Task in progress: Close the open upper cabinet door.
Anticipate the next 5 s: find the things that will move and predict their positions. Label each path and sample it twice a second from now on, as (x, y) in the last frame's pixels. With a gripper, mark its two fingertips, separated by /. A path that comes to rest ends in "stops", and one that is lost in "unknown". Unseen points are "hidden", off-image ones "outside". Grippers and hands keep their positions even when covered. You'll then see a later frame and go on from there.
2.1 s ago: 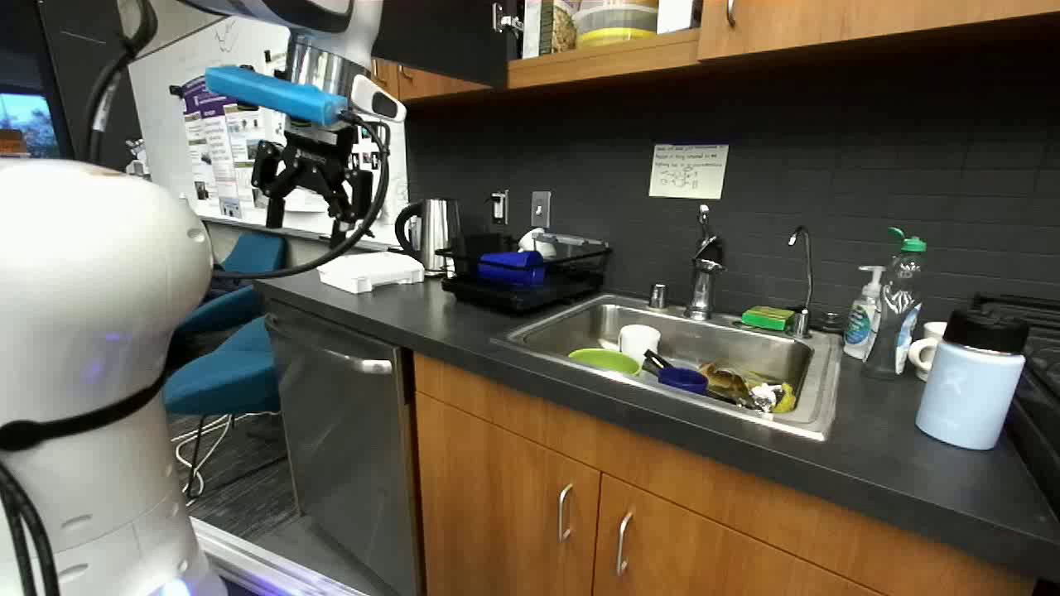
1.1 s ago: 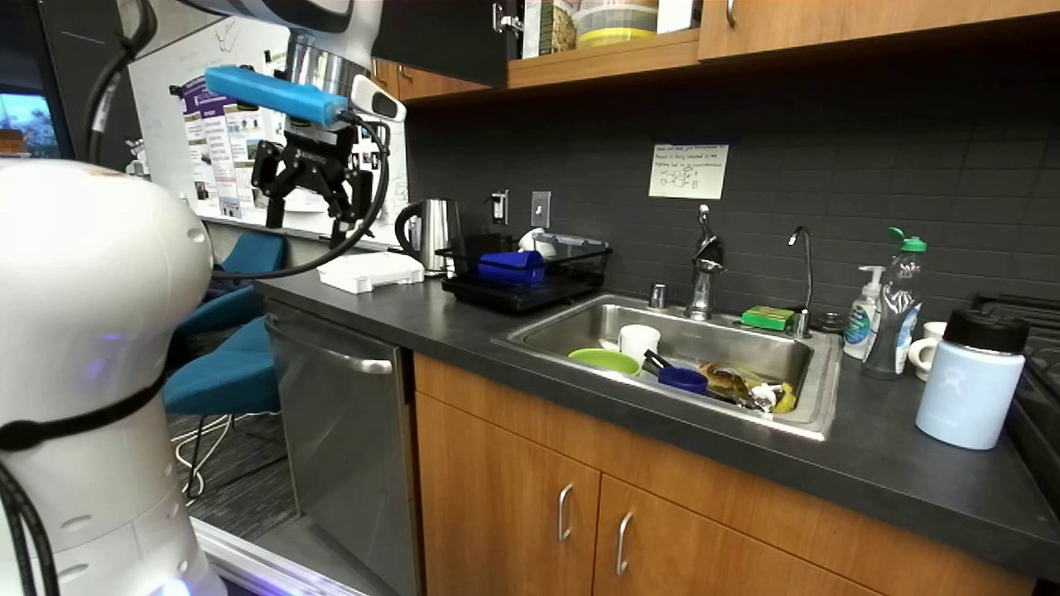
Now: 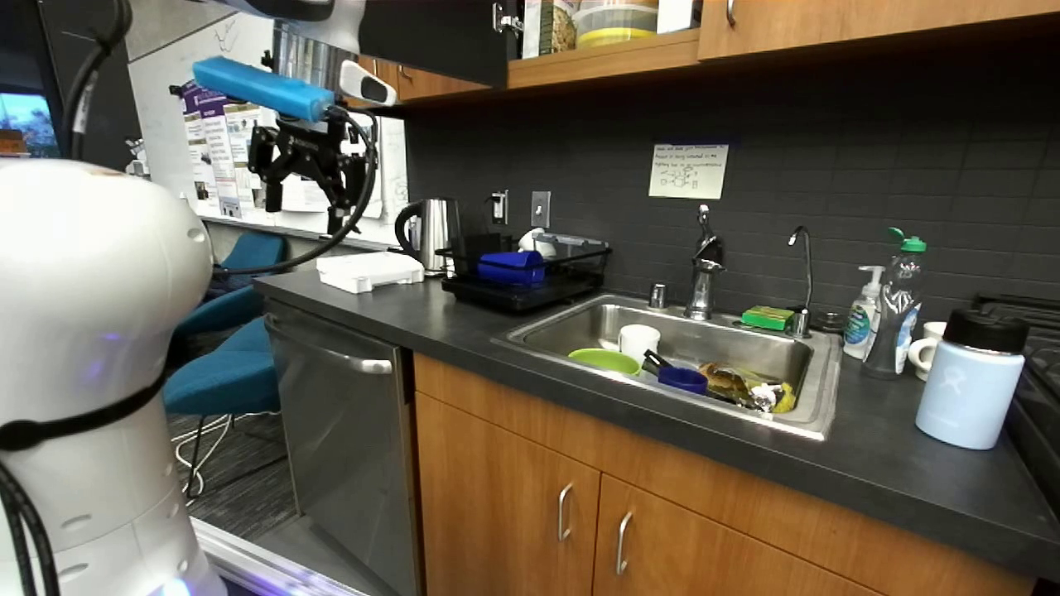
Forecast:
gripper: (334, 236)/(278, 216) (305, 186)/(247, 173) (287, 140)/(231, 131) (277, 120)/(223, 114) (259, 88)/(202, 79) (237, 42)/(177, 30) (229, 23)/(169, 13) (211, 31)/(151, 23) (211, 36)/(153, 29) (250, 42)/(202, 42) (297, 39)/(255, 42)

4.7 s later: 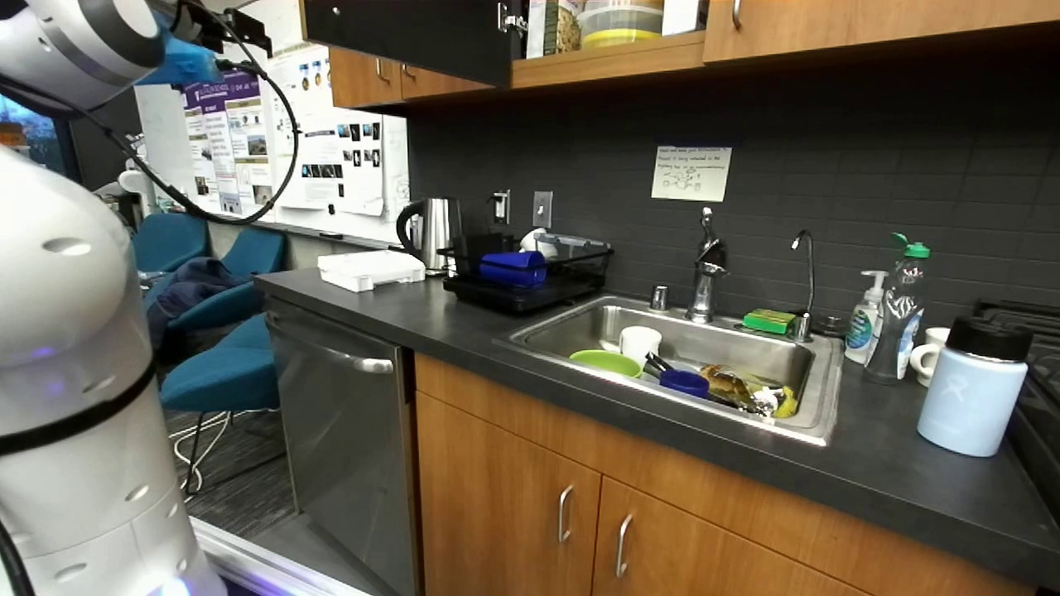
wooden cabinet door with black inner face: (411, 33) (411, 33) (430, 33) (450, 32) (470, 31) (494, 35) (516, 33) (537, 31) (553, 31) (566, 32) (580, 34)
gripper: (273, 48)/(228, 50) (307, 28)/(266, 30) (315, 8)/(275, 11) outside outside outside outside outside/(549, 3) (581, 2)/(567, 6) (614, 8)/(601, 9) (623, 28)/(608, 25)

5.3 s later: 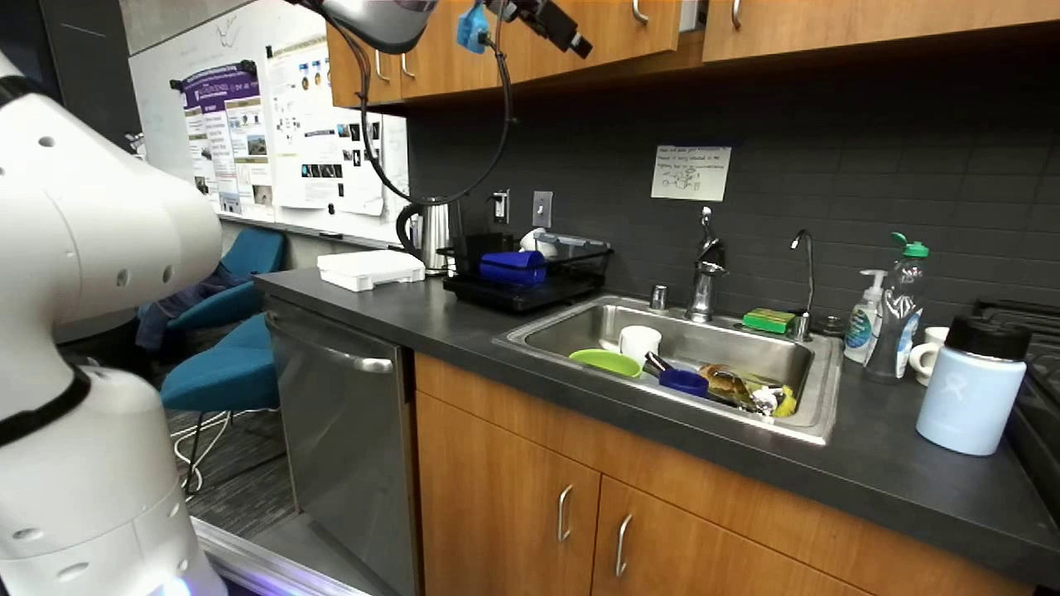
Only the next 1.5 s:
gripper: (587, 57)/(567, 52) (534, 64)/(507, 57) (472, 126)/(438, 112) (427, 182)/(382, 167)

